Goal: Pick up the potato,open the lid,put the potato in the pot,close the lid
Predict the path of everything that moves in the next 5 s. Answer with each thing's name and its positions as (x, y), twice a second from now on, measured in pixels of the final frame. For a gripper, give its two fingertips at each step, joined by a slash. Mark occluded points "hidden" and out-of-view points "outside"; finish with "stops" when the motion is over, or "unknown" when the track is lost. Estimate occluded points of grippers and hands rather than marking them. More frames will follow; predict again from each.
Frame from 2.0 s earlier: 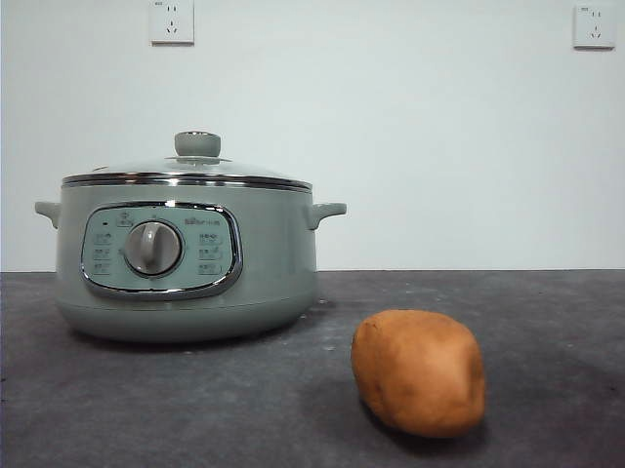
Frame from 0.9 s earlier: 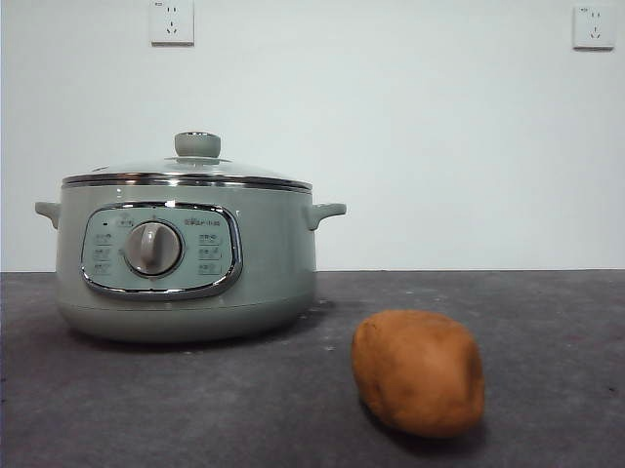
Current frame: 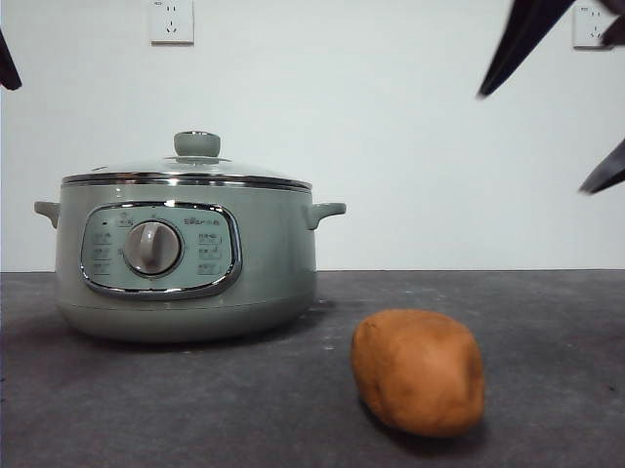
orange-brown potato: (418, 373) (418, 373) (426, 355) (423, 241) (398, 107) (398, 91) (395, 85) (337, 67) (226, 126) hidden hidden
glass pot lid with knob: (187, 169) (187, 169) (187, 169) (187, 169) (187, 169) (187, 169) (186, 163) (144, 109) (73, 97) (48, 97) (45, 101)
left gripper: (0, 112)/(17, 88) (0, 112)/(25, 88) (0, 107)/(52, 83) (53, 111)/(134, 88) (144, 125)/(213, 107) (170, 138)/(219, 133) (176, 136)/(218, 135) (137, 75)/(178, 78) (68, 64)/(109, 69) (44, 64)/(87, 70) (38, 67)/(81, 73)
right gripper: (481, 96)/(581, 191) (342, 312)/(485, 338) (357, 378)/(490, 376) (372, 264)/(473, 250) (353, 127)/(447, 117) (353, 111)/(448, 102) (350, 104)/(445, 96) (293, 78)/(376, 89) (188, 134)/(254, 153) (175, 202)/(235, 212) (173, 240)/(242, 249)

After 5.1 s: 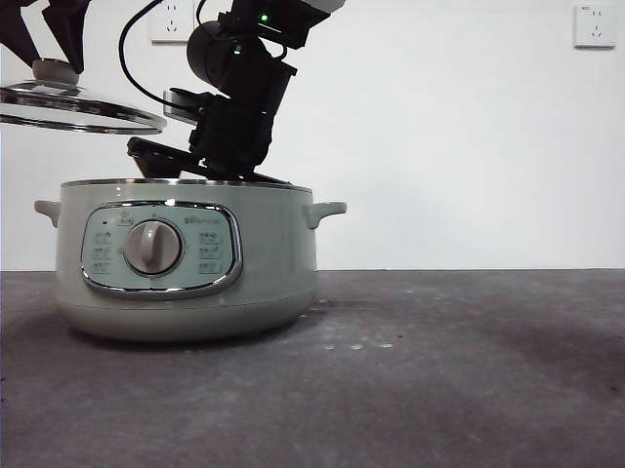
glass pot lid with knob: (45, 102) (65, 107) (132, 116) (197, 161) (190, 163) (188, 168) stops
left gripper: (37, 68)/(80, 74) (55, 73)/(98, 77) (124, 82)/(166, 83) (188, 131)/(230, 131) (182, 137)/(224, 137) (180, 142)/(221, 143) (176, 151)/(222, 147) (125, 33)/(197, 8) outside outside outside
right gripper: (173, 246)/(244, 255) (195, 107)/(287, 133) (350, 4)/(436, 19) outside outside outside outside outside outside outside outside

